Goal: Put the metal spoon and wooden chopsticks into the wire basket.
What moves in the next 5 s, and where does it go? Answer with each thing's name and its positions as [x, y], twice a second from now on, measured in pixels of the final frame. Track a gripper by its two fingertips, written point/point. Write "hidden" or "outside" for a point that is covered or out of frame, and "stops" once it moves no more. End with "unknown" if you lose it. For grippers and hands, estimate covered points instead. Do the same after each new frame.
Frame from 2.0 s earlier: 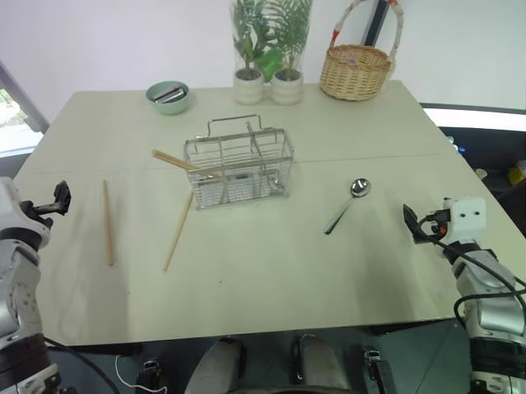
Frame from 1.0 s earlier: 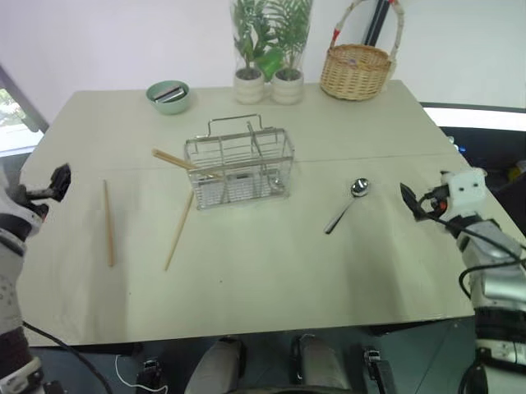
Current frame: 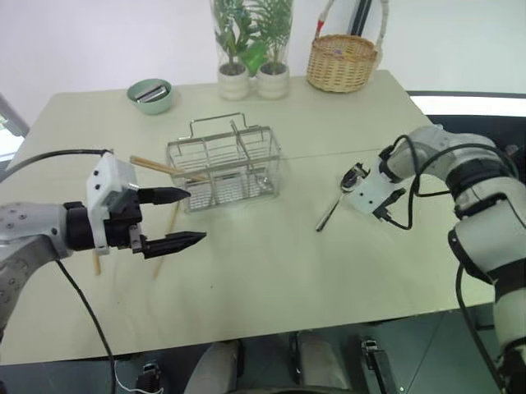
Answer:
metal spoon: [337, 202] [329, 201] [321, 202] [318, 202] [314, 199] [313, 164] [304, 59] [265, 115] [262, 158] [251, 156] [252, 154]
wooden chopstick: [94, 231] [86, 235] [76, 240] [76, 240] [78, 239] [80, 237] [84, 235] [87, 232] [92, 228] [90, 229] [95, 227]
wooden chopstick: [168, 237] [162, 240] [153, 244] [153, 244] [154, 243] [156, 241] [159, 239] [162, 237] [165, 235] stops
left gripper: [207, 235]/[192, 195] [207, 233]/[188, 195] [209, 226]/[188, 190] [210, 213]/[189, 176] [209, 206]/[187, 170] [205, 193]/[182, 157] [194, 178]/[169, 141] [187, 170]/[160, 134] [180, 155]/[150, 120] [56, 71]/[7, 76] [56, 158]/[15, 158]
right gripper: [362, 207]/[343, 182] [348, 202]/[328, 181] [337, 201]/[311, 182] [325, 200]/[315, 195] [318, 196]/[312, 193] [317, 165]/[313, 163] [299, 76]/[303, 72] [257, 115]/[266, 110] [254, 121]/[274, 112] [339, 144]/[343, 117] [330, 203]/[335, 175]

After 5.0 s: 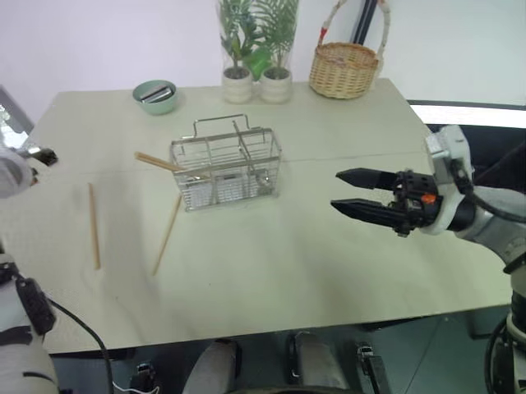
wooden chopstick: [95, 227] [97, 223] [99, 222] [103, 220] [85, 100] [163, 63] [198, 87] [205, 140] [196, 143] stops
left gripper: [56, 158]/[15, 158] [103, 183]/[64, 184] [105, 194]/[77, 197] [101, 203]/[90, 204] [73, 76]/[64, 77] [154, 15]/[147, 16] [200, 53]/[189, 53] [205, 70]/[169, 70] [147, 33]/[107, 32] [150, 157]/[115, 150] [183, 199]/[153, 189]
right gripper: [330, 203]/[335, 175] [329, 211]/[336, 184] [332, 214]/[340, 187] [335, 209]/[344, 182] [337, 202]/[346, 175] [339, 202]/[349, 177] [344, 196]/[356, 173] [347, 186]/[360, 165] [343, 183]/[356, 163] [339, 188]/[351, 168] [335, 193]/[348, 174]

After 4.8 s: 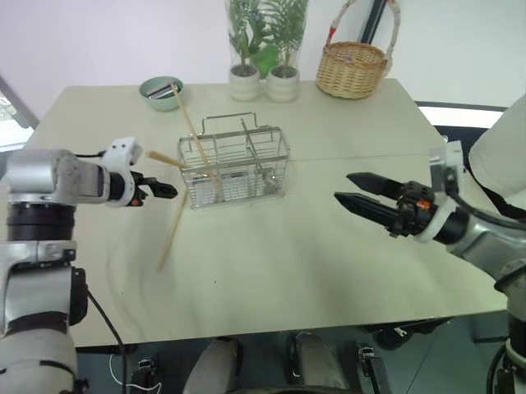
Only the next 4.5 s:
wooden chopstick: [173, 231] [174, 230] [170, 227] [163, 225] [158, 224] [141, 200] [116, 87] [143, 42] [183, 103] [204, 140]
left gripper: [177, 194]/[146, 185] [192, 206]/[163, 195] [180, 204]/[173, 201] [174, 205]/[168, 202] [169, 206]/[164, 204] [147, 182]/[142, 180] [105, 66]/[98, 66] [134, 16]/[122, 14] [188, 56]/[163, 49] [217, 75]/[180, 65]
right gripper: [334, 195]/[346, 176] [338, 190]/[350, 172] [346, 186]/[361, 172] [341, 182]/[355, 165] [336, 179]/[351, 161] [337, 192]/[350, 171] [337, 201]/[347, 177] [335, 201]/[344, 177] [332, 197]/[342, 173] [326, 195]/[336, 172]

